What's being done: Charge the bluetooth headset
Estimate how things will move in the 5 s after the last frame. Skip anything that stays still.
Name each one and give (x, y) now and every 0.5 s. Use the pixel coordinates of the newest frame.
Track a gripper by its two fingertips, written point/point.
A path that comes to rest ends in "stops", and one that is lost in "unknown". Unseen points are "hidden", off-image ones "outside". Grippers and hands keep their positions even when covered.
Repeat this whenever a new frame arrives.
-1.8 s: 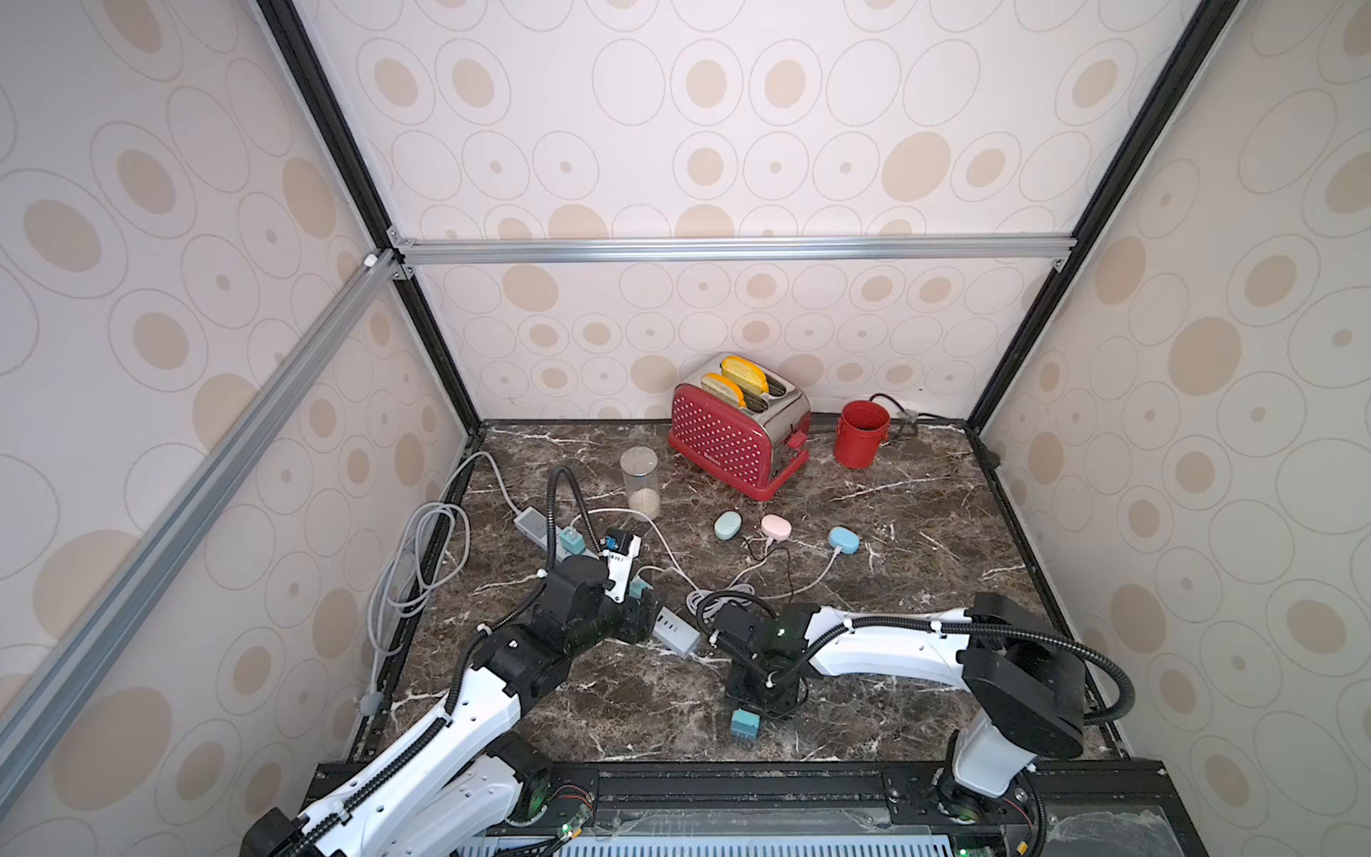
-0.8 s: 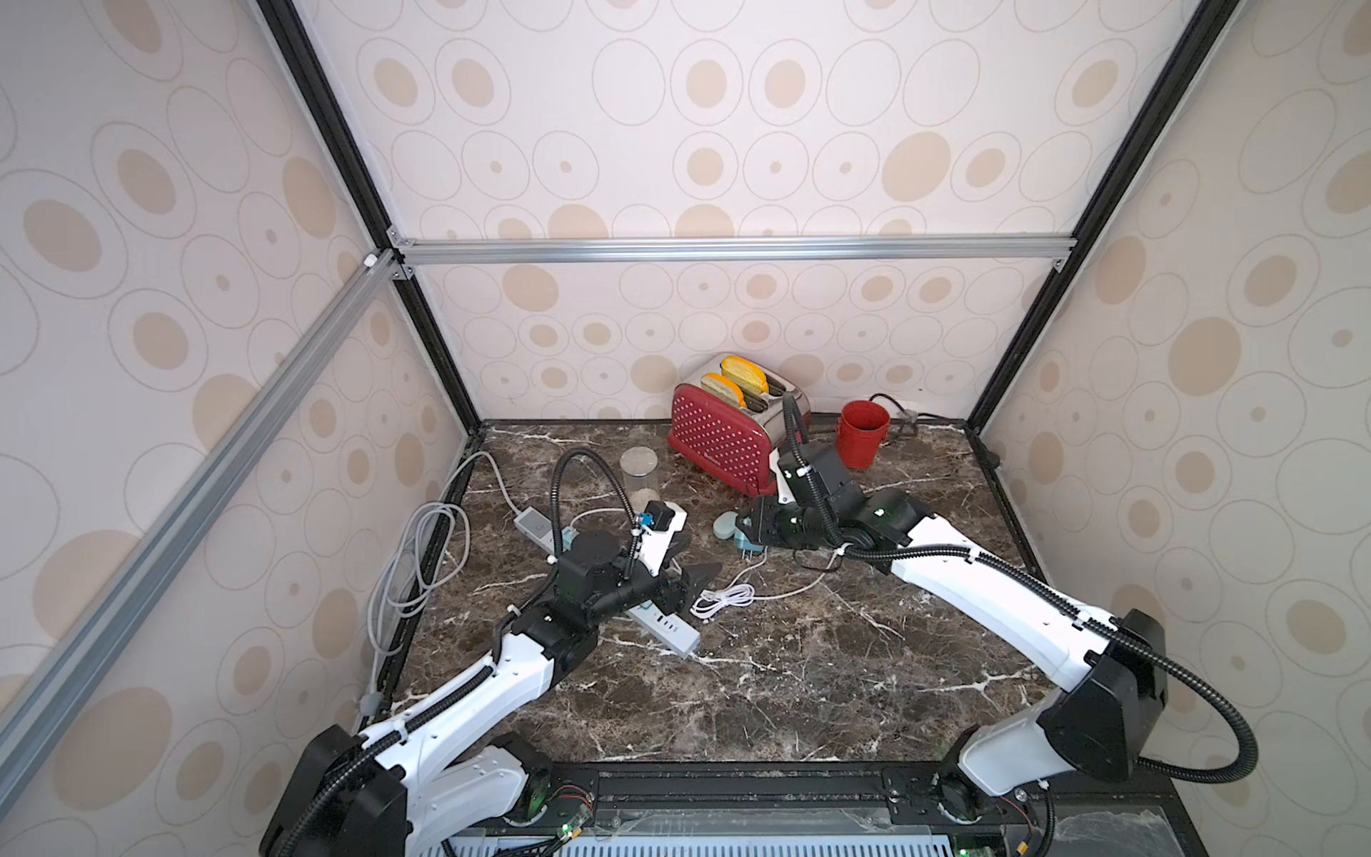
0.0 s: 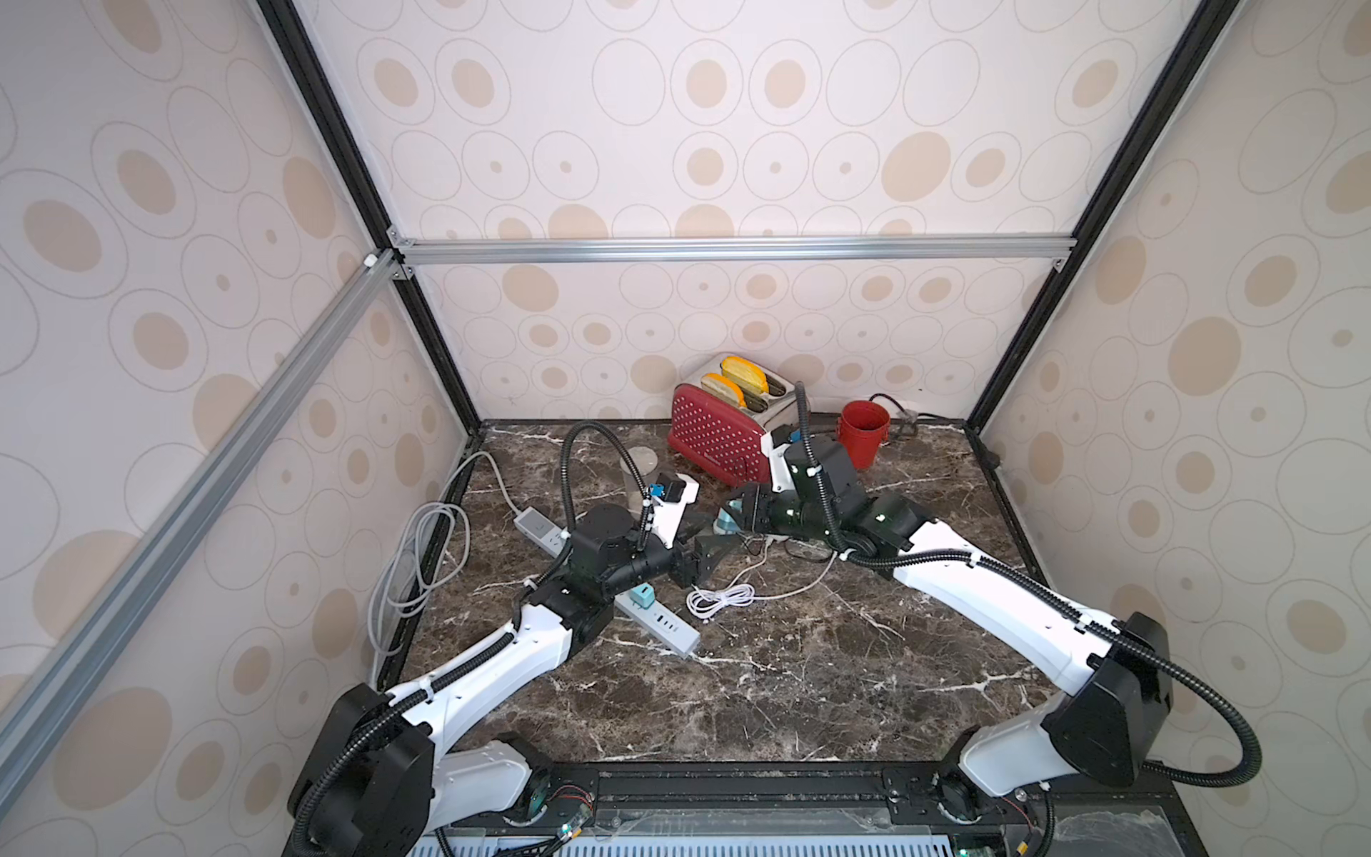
teal charger plug: (728, 516) (725, 509) (722, 508) (729, 509) (735, 512) (739, 517) (740, 518) (727, 517) (681, 525) (630, 531) (609, 547)
robot's left gripper: (712, 518)/(736, 538) (718, 510)/(735, 522) (716, 509)/(726, 516) (718, 504)/(726, 512) (730, 517)/(736, 527) (736, 522)/(741, 533) (739, 523)/(743, 534) (705, 492)/(726, 516) (585, 524)/(626, 522) (521, 594)/(566, 582) (522, 608)/(565, 592)
robot's right gripper: (721, 500)/(739, 502) (711, 497)/(728, 499) (725, 495)/(750, 491) (758, 527)/(765, 512) (755, 531)/(755, 511) (745, 530)/(744, 514) (745, 529)/(743, 518) (735, 519)/(736, 509) (681, 527)/(688, 517) (622, 539)/(631, 530) (599, 549)/(608, 540)

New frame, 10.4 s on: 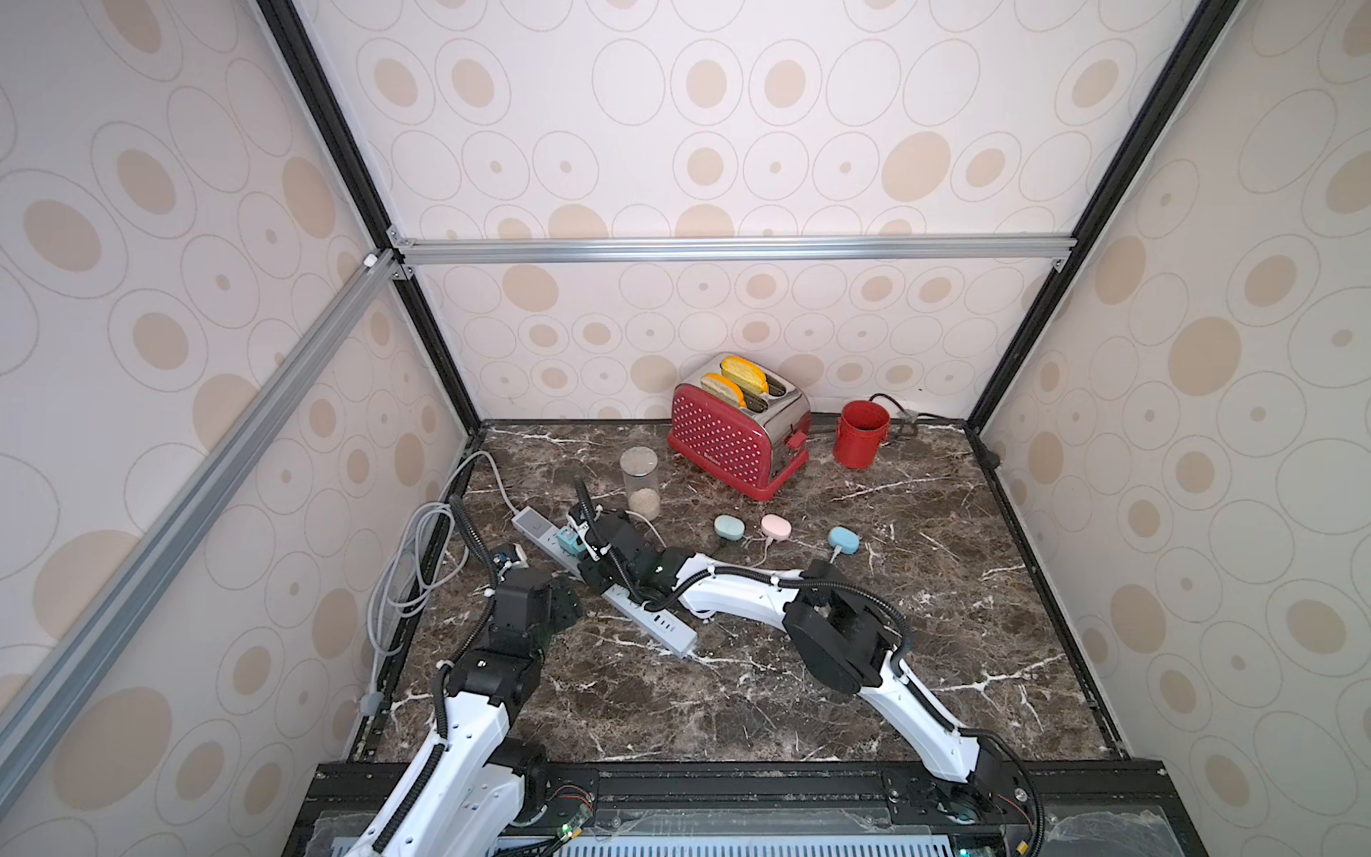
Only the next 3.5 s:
robot's left gripper: (523, 599)/(564, 580) (525, 596)/(565, 577) (526, 596)/(566, 577) (526, 596)/(566, 577) (521, 589)/(563, 570) (501, 561)/(547, 543) (502, 549)/(554, 542) (501, 548)/(548, 539)
robot's right gripper: (580, 561)/(590, 553) (580, 563)/(590, 556) (581, 563)/(591, 556) (579, 566)/(589, 559) (580, 559)/(591, 550) (619, 563)/(648, 535) (768, 517)/(801, 499) (873, 529)/(924, 527)

